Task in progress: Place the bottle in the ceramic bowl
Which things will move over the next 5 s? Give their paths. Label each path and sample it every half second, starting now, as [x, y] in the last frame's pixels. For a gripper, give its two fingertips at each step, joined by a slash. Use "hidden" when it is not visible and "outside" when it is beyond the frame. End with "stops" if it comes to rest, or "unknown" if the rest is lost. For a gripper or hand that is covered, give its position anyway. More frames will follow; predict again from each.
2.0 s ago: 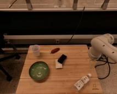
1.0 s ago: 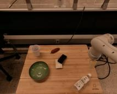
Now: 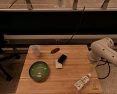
robot's right gripper: [90, 71]/[86, 58] [90, 73]/[86, 59] [89, 75]/[85, 61] [88, 77]/[84, 63] [88, 79]/[84, 65] [88, 82]/[83, 67] [88, 83]/[83, 69] [88, 85]/[82, 70] [87, 85]/[81, 71] [87, 86]/[81, 72] [87, 86]/[80, 72]

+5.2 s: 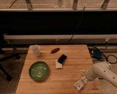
clear plastic bottle with white label: [82, 83] [82, 83] [82, 83] [82, 83] [82, 83] [82, 83] [82, 83] [82, 83] [82, 84] [80, 81] [78, 79]
robot's right gripper: [86, 86]/[80, 73] [86, 87]/[79, 73] [86, 87]/[79, 74] [86, 87]/[79, 74] [85, 88]/[79, 74] [85, 88]/[78, 74] [85, 88]/[78, 74] [85, 88]/[79, 75] [83, 84]/[80, 78] [82, 81]/[82, 80] [81, 78]/[80, 78]

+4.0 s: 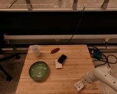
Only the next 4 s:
clear plastic bottle with white label: [82, 84] [80, 81] [78, 79] [76, 77] [74, 75] [72, 73] [70, 71] [67, 69] [66, 67]
robot's right gripper: [83, 84]/[80, 78] [82, 81]/[82, 80] [81, 78]/[80, 78] [81, 75]/[80, 74] [78, 72]/[78, 71] [74, 69]/[74, 68] [71, 66]/[70, 66] [71, 66]/[70, 66] [67, 65]/[66, 64]

